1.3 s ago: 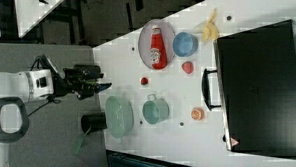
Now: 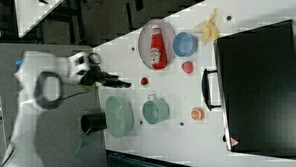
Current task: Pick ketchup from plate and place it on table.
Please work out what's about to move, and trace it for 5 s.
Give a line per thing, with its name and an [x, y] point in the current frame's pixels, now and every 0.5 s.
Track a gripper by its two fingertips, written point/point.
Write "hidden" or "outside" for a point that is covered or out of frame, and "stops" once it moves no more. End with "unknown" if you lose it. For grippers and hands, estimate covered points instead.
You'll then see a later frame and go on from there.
red ketchup bottle: [158, 49] [158, 49] [158, 49] [157, 49] [156, 48] [153, 54] [149, 64] [145, 73] [164, 88] [173, 88] [179, 86]
black robot gripper: [130, 85]/[118, 77] [152, 73]/[145, 69] [161, 62]/[156, 60] [164, 56]/[158, 55] [164, 56]/[156, 55] [161, 65]/[151, 62] [157, 78]/[146, 73] [153, 90]/[140, 85] [171, 102]/[158, 96] [174, 101]/[160, 95] [171, 98]/[156, 92]

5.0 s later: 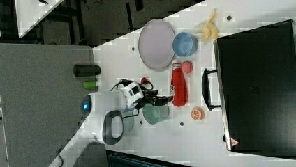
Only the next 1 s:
black robot gripper: [173, 98]/[158, 92] [146, 99]/[133, 89] [119, 99]/[107, 86]

